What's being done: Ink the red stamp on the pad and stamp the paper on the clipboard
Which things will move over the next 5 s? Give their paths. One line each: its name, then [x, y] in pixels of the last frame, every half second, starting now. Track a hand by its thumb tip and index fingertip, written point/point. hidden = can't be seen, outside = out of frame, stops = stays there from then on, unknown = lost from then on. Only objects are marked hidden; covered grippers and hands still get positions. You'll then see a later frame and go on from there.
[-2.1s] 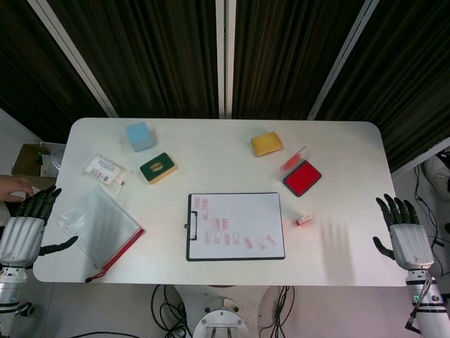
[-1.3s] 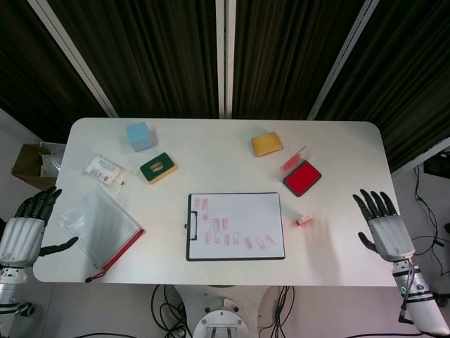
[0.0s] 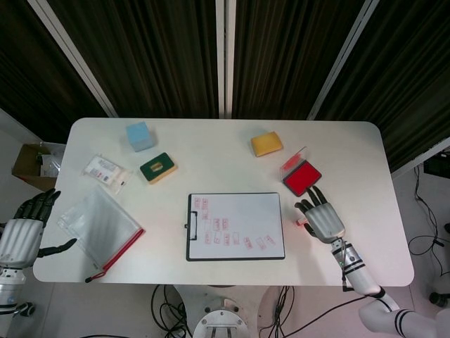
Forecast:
small red stamp: [304, 220] [304, 220] [304, 220] [306, 211] [309, 192] [307, 181] [308, 178] stops
right robot hand: [304, 224]/[295, 206] [303, 222]/[299, 213] [304, 222]/[301, 214] [306, 214]/[303, 206] [308, 195]/[306, 188] [306, 183]/[304, 176] [307, 181]/[305, 174] stops

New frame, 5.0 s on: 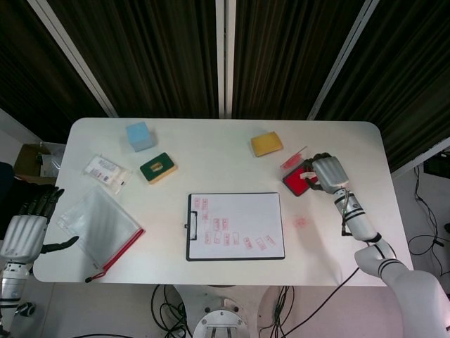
small red stamp: [308, 175] [291, 194] [261, 217] [248, 224] [242, 227] [242, 227] [240, 227] [240, 227] [240, 226] [240, 226] [236, 225]
left robot hand: [79, 237]/[64, 189] [77, 238]/[61, 190] [71, 239]/[54, 191] [69, 240]/[51, 192] stops
right robot hand: [307, 179]/[305, 171] [291, 197]/[288, 190] [263, 220]/[256, 213] [250, 228]/[243, 221] [244, 231]/[238, 224] [242, 231]/[237, 224] [240, 231]/[236, 224] [240, 230]/[235, 223] [239, 230]/[235, 223] [240, 230]/[236, 223] [236, 228]/[232, 221]

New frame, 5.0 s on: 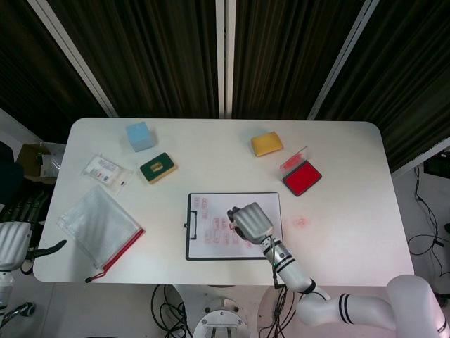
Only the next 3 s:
small red stamp: [236, 225] [263, 210] [299, 214] [303, 219] stops
left robot hand: [66, 241]/[49, 194] [69, 241]/[52, 193] [73, 241]/[58, 193] stops
right robot hand: [236, 228]/[232, 221] [263, 214]/[259, 206] [299, 218]/[296, 210] [303, 223]/[300, 214] [303, 225]/[298, 214] [312, 224]/[302, 200] [341, 220]/[335, 181]

